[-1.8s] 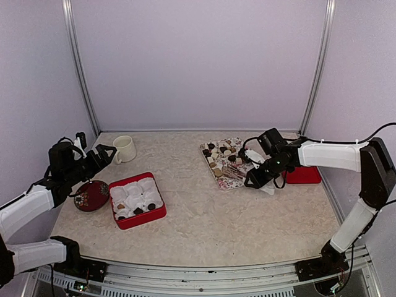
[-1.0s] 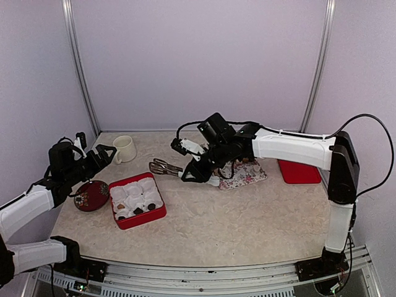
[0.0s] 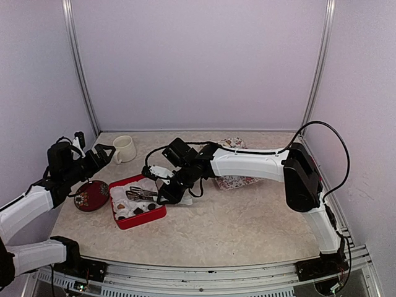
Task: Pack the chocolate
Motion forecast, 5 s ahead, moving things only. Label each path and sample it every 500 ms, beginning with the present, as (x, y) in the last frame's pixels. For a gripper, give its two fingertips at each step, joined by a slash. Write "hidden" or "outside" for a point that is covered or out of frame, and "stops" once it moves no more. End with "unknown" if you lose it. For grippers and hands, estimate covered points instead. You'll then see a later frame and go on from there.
metal tongs with white handle: (158, 197) (158, 195) (184, 188) (232, 176) (245, 184) (246, 185) (244, 183) (244, 176) (217, 169) (183, 179) (174, 188)
tan chocolate: hidden (218, 174) (218, 174) (218, 174) (218, 174) (219, 174) (220, 173) (222, 165) (190, 158) (154, 171) (145, 183)
robot's right gripper: (158, 203)/(162, 197) (157, 202)/(161, 196) (176, 180)/(180, 173) (232, 179)/(239, 174) (245, 189)/(252, 185) (240, 190)/(246, 186) (237, 188)/(243, 184) (242, 182)/(248, 179) (219, 165)/(223, 161) (181, 190)/(185, 184) (173, 194)/(177, 188)

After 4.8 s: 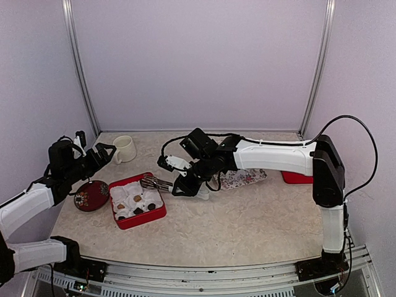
metal tongs with white handle: (173, 188) (174, 188) (174, 189) (175, 188) (198, 166) (220, 160) (239, 161) (251, 160) (246, 156) stops
tan chocolate: (145, 183) (146, 184) (147, 185) (155, 196) (157, 199) stops
robot's left gripper: (101, 159)/(114, 148) (101, 159)/(114, 147) (101, 159)/(114, 147) (101, 159)/(114, 147) (101, 159)/(114, 147) (101, 159)/(114, 147) (101, 159)/(114, 147) (101, 159)/(114, 147) (101, 154)/(115, 144) (105, 150)/(120, 143) (103, 150)/(119, 142)
robot's right gripper: (174, 193)/(177, 188) (175, 195)/(178, 190) (175, 196)/(179, 189) (175, 195)/(179, 188) (192, 170)/(197, 164) (239, 169)/(246, 165) (251, 165)/(258, 162) (248, 162)/(255, 159) (246, 163)/(253, 159) (243, 157)/(250, 154) (247, 164)/(254, 161)

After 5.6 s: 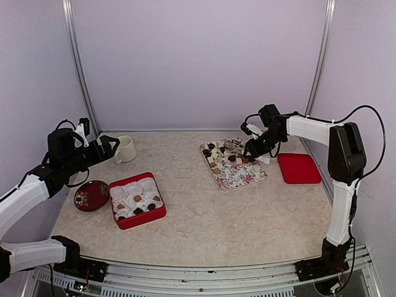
metal tongs with white handle: (246, 152) (245, 157) (244, 155) (243, 156) (242, 159) (241, 166) (241, 168) (238, 160) (203, 149) (158, 175) (145, 187)
white chocolate: (227, 153) (227, 153) (227, 153) (225, 154) (223, 157) (221, 160) (220, 161) (218, 152) (177, 140) (131, 170) (118, 183)
robot's left gripper: (101, 149)/(119, 141) (101, 149)/(119, 141) (101, 149)/(118, 141) (101, 149)/(118, 141) (101, 149)/(118, 141) (101, 149)/(119, 142) (101, 150)/(119, 142) (102, 150)/(119, 142) (99, 150)/(116, 141) (96, 149)/(112, 139) (95, 149)/(111, 138)
robot's right gripper: (245, 156)/(252, 154) (244, 161)/(251, 159) (241, 159)/(248, 157) (241, 161)/(246, 159) (241, 162)/(246, 160) (237, 171)/(243, 168) (238, 173)/(244, 169) (239, 167)/(244, 164) (204, 149)/(209, 144) (159, 181)/(163, 176) (146, 193)/(149, 188)

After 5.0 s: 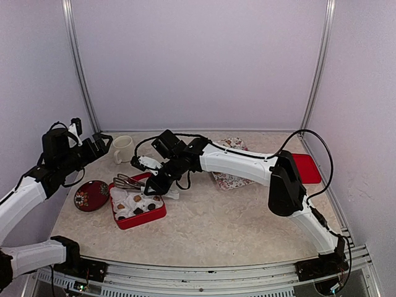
metal tongs with white handle: (145, 187) (141, 188) (141, 189) (143, 183) (179, 156) (225, 166) (271, 180) (272, 183) (270, 182) (266, 178) (260, 173)
white chocolate: (118, 183) (115, 182) (117, 193) (120, 195) stops
white chocolate: hidden hidden hidden hidden (257, 168) (257, 168) (257, 168) (257, 168) (257, 168) (254, 165) (246, 160)
robot's left gripper: (95, 149)/(111, 138) (94, 149)/(110, 138) (93, 149)/(109, 138) (93, 149)/(109, 138) (95, 151)/(111, 140) (98, 152)/(114, 141) (101, 154)/(118, 144) stops
robot's right gripper: (147, 193)/(150, 188) (142, 194)/(145, 189) (141, 195)/(146, 189) (142, 190)/(147, 185) (175, 157)/(180, 152) (242, 166)/(249, 163) (267, 182)/(275, 182) (267, 185)/(275, 185) (265, 185)/(273, 184) (260, 180)/(268, 179) (261, 179)/(267, 178)

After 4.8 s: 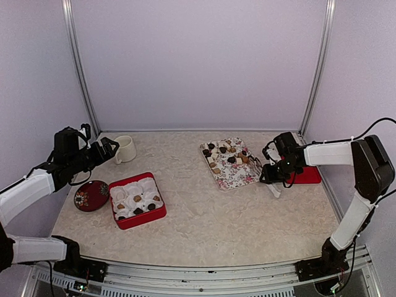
metal tongs with white handle: (264, 176) (254, 170) (243, 163) (209, 161) (168, 177) (154, 186) (153, 189) (153, 188) (154, 183) (169, 165) (207, 151)
white chocolate: (252, 163) (238, 156) (224, 148) (186, 149) (143, 169) (130, 180) (129, 183) (131, 186) (134, 191) stops
robot's right gripper: (261, 180)/(268, 179) (262, 177)/(268, 176) (258, 171)/(264, 170) (210, 163)/(215, 160) (163, 184)/(167, 180) (154, 191)/(158, 186) (153, 195)/(157, 190) (152, 194)/(157, 189) (152, 193)/(157, 187) (162, 161)/(168, 156) (206, 155)/(211, 152)

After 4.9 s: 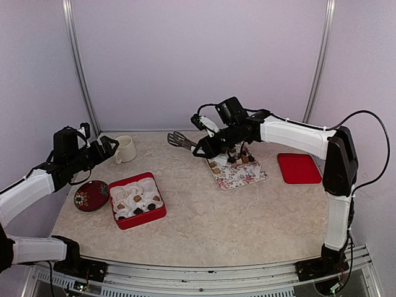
metal tongs with white handle: (196, 150) (235, 156) (241, 160) (238, 161) (237, 163) (235, 162) (237, 161) (225, 163) (197, 168) (174, 174) (170, 179)
white chocolate: hidden (215, 156) (215, 156) (215, 156) (215, 156) (215, 155) (216, 153) (203, 155) (171, 162) (146, 168) (144, 174)
robot's right gripper: (195, 153)/(201, 150) (233, 161)/(240, 158) (240, 163)/(246, 161) (236, 164)/(242, 161) (236, 167)/(241, 164) (234, 166)/(239, 162) (234, 165)/(239, 162) (238, 155)/(242, 152) (201, 157)/(205, 153) (174, 183)/(177, 178) (170, 185)/(174, 179)

